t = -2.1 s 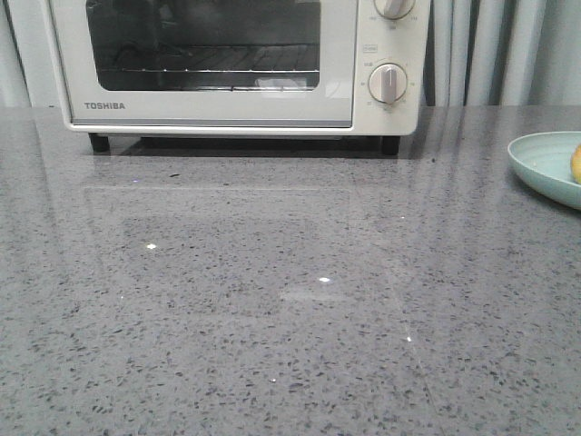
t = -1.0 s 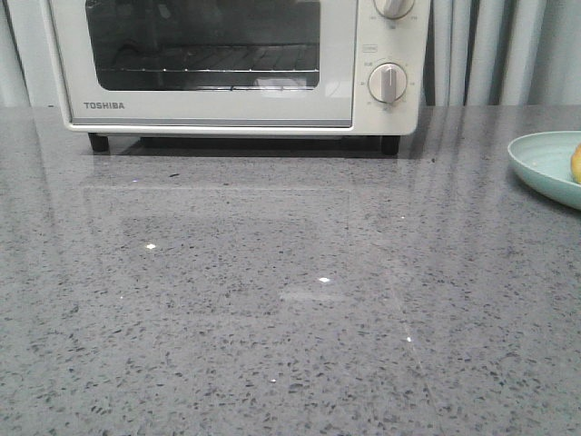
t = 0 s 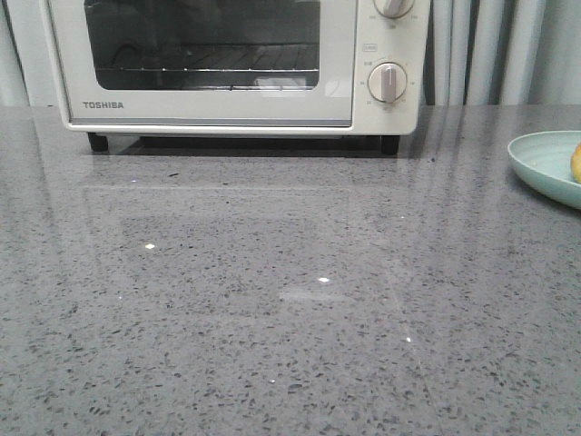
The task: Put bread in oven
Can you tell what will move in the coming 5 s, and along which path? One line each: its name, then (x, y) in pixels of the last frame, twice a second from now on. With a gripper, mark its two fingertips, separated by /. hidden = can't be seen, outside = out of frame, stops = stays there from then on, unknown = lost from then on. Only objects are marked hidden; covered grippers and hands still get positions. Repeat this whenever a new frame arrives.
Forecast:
toaster oven door: (205, 60) (205, 60) (205, 60) (205, 60) (205, 60) (202, 80) (195, 123) (189, 158) stops

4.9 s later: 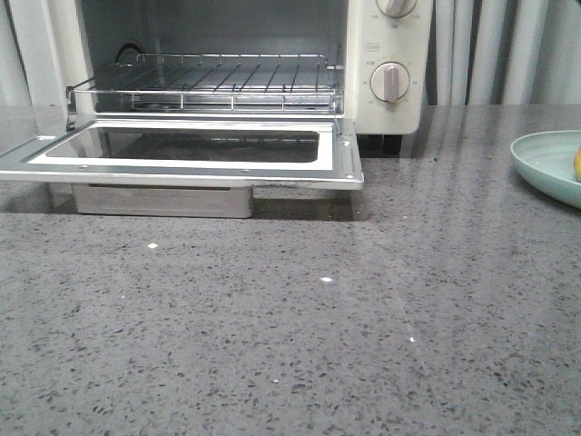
golden croissant bread: (577, 163) (577, 163) (579, 160) (575, 119) hidden (374, 1) (262, 13) (223, 26) (235, 40) stops

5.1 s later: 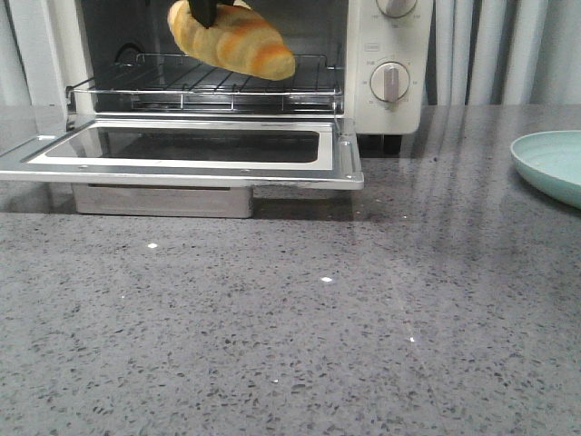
golden croissant bread: (231, 40) (229, 45) (219, 63) stops
right gripper: (207, 27)/(231, 16) (201, 33)/(233, 10) (199, 35)/(233, 5) outside outside outside outside outside outside outside outside

